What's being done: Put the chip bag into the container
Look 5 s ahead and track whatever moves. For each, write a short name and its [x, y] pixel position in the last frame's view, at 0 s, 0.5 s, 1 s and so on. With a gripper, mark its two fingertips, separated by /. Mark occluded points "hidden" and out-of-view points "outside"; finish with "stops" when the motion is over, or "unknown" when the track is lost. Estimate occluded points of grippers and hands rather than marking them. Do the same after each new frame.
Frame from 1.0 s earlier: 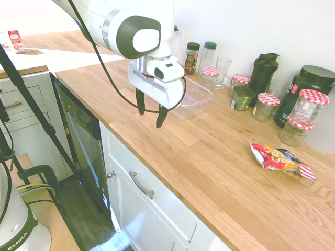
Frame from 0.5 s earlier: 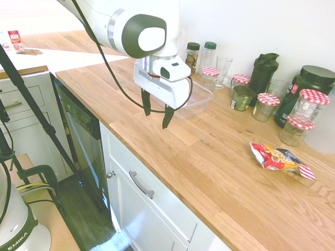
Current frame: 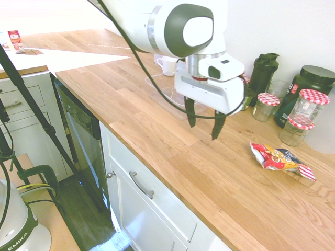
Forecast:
red and yellow chip bag: [282, 160] [282, 160] [282, 160] [282, 161] [282, 163] [283, 164] [255, 134] [212, 90] [183, 76] [175, 86] [166, 87]
gripper: [218, 137]/[197, 125] [257, 141]/[233, 133] [269, 146]/[244, 140] [271, 151]/[247, 145] [266, 151]/[249, 148] [261, 157]/[254, 155] [253, 132]/[253, 132] [210, 74]/[210, 74] [170, 58]/[170, 58] [166, 73]/[166, 73] [151, 75]/[150, 75]

